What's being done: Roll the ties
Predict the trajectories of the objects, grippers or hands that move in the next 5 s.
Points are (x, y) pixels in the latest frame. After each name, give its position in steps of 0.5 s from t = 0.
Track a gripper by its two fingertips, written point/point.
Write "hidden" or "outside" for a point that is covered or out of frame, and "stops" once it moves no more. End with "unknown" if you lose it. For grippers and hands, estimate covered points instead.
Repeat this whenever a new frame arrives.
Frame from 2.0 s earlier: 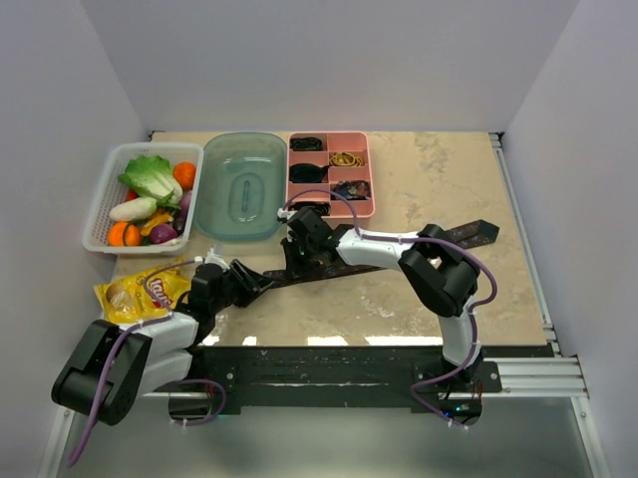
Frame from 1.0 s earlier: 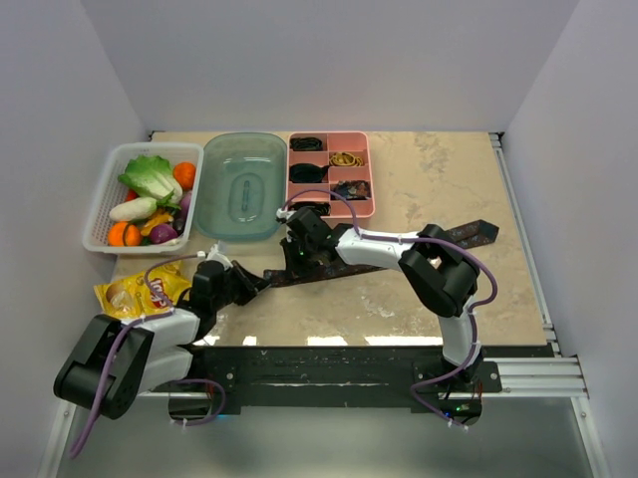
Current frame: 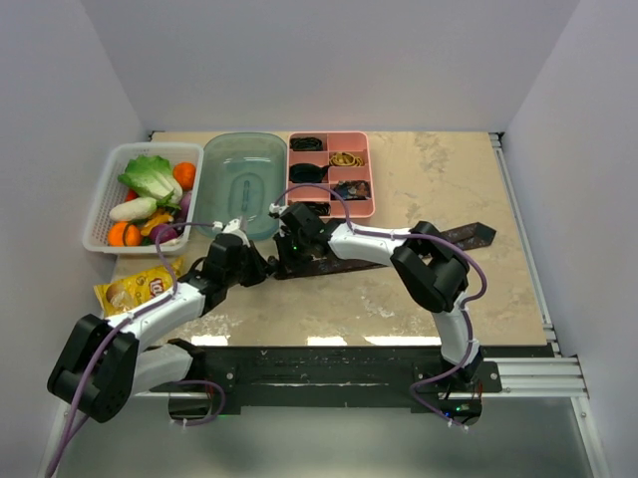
robot's left gripper: (274, 269)/(274, 269) (274, 265)/(274, 265) (275, 269)/(275, 269) (279, 268)/(279, 268) (284, 268)/(284, 268) (288, 269)/(288, 269) (294, 268)/(294, 268) (302, 270)/(302, 270) (303, 272)/(313, 271) stops
robot's right gripper: (280, 271)/(280, 271) (274, 273)/(274, 273) (273, 279)/(273, 279) (276, 278)/(276, 278) (284, 277)/(284, 277) (291, 277)/(291, 277) (300, 269)/(300, 269) (307, 264)/(307, 264) (310, 260)/(310, 260) (309, 262)/(309, 262) (309, 266)/(309, 266)

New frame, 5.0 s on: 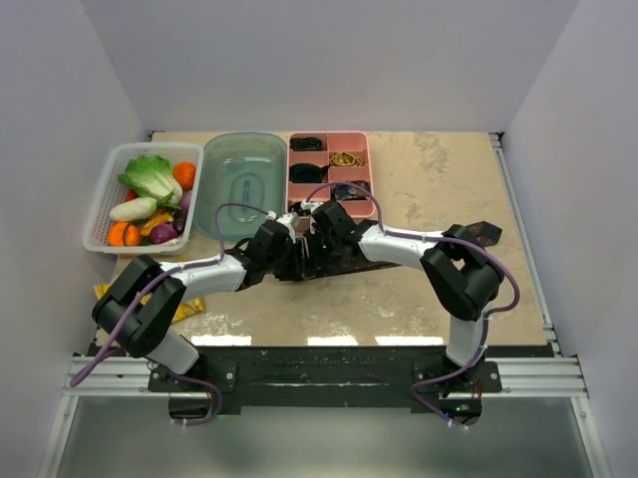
robot's left gripper: (305, 273)/(315, 273) (295, 270)/(313, 269) (275, 272)/(295, 265) (281, 279)/(293, 271) (290, 277)/(298, 270) (292, 276)/(293, 275) (287, 274)/(289, 274) (279, 270)/(281, 270) (277, 268)/(279, 268) (280, 264)/(283, 264) (287, 261)/(289, 261)

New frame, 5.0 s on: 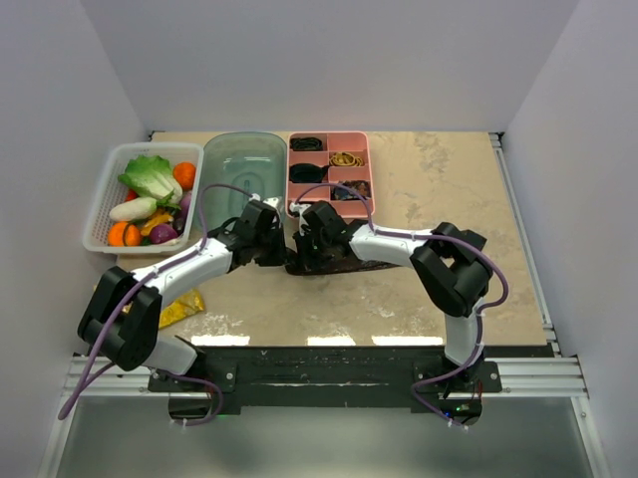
dark patterned tie: (382, 255) (382, 255) (379, 256) (376, 257) (369, 259) (362, 260) (357, 262) stops
robot's left gripper: (286, 261)/(289, 261) (281, 261)/(283, 261) (283, 260)/(285, 260) (285, 259)/(288, 260) (283, 261)/(285, 262) (275, 264)/(278, 264) (269, 266)/(272, 267) (276, 270)/(278, 270) (285, 270)/(287, 271) (286, 270)/(296, 274) (288, 269)/(299, 273)
robot's right gripper: (298, 269)/(298, 269) (300, 269)/(300, 269) (296, 263)/(296, 263) (292, 264)/(292, 264) (283, 267)/(283, 267) (279, 271)/(279, 271) (292, 262)/(292, 262) (307, 263)/(307, 263) (310, 266)/(310, 266) stops

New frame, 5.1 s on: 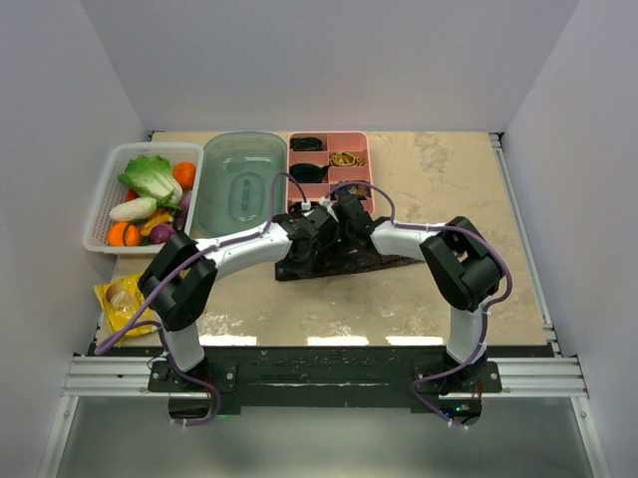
robot's left gripper: (290, 269)/(301, 273) (303, 269)/(313, 272) (303, 270)/(314, 273) (302, 271)/(315, 274) (296, 266)/(313, 269) (293, 252)/(316, 256) (266, 258)/(289, 252) (271, 270)/(291, 263) (272, 274)/(291, 267) (273, 273)/(291, 266) (280, 273)/(293, 266)
robot's right gripper: (313, 267)/(313, 267) (313, 267)/(313, 267) (314, 267)/(314, 267) (319, 267)/(319, 267) (315, 260)/(315, 260) (313, 256)/(313, 256) (304, 256)/(304, 256) (303, 261)/(303, 261) (302, 259)/(302, 259) (300, 260)/(300, 260) (304, 266)/(304, 266)

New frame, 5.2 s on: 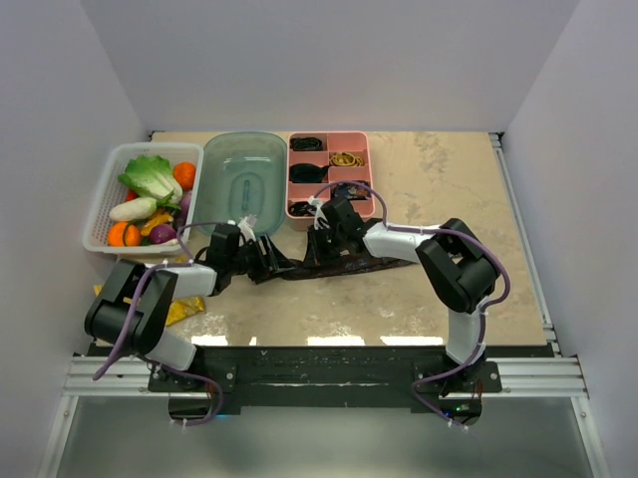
robot's left gripper: (283, 272)/(294, 265) (287, 271)/(291, 268) (280, 275)/(285, 273) (276, 273)/(281, 272) (280, 269)/(286, 268) (281, 265)/(288, 265) (287, 262)/(293, 262) (280, 261)/(287, 261) (267, 259)/(273, 260) (259, 263)/(266, 264) (266, 269)/(273, 271)
robot's right gripper: (304, 266)/(304, 266) (303, 266)/(303, 266) (298, 271)/(298, 271) (296, 272)/(296, 272) (292, 272)/(292, 272) (291, 272)/(291, 272) (291, 275)/(291, 275) (291, 275)/(291, 275) (304, 259)/(304, 259) (313, 257)/(313, 257) (315, 261)/(315, 261)

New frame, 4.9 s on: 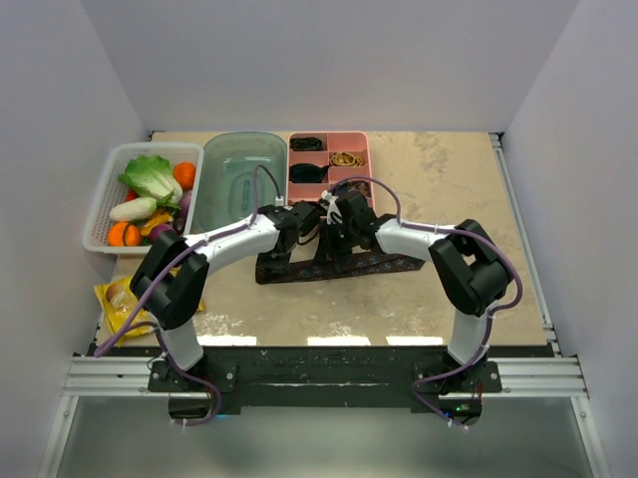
robot's left gripper: (264, 268)/(271, 270) (272, 271)/(279, 273) (279, 271)/(297, 275) (283, 266)/(304, 270) (266, 257)/(289, 255) (255, 271)/(272, 262) (258, 277)/(275, 269) (262, 279)/(277, 271) (273, 274)/(284, 269) (279, 273)/(284, 271) (279, 272)/(283, 270)
robot's right gripper: (315, 260)/(315, 260) (315, 261)/(315, 261) (315, 261)/(315, 261) (315, 261)/(315, 261) (308, 254)/(308, 254) (284, 261)/(284, 261) (287, 267)/(287, 267) stops

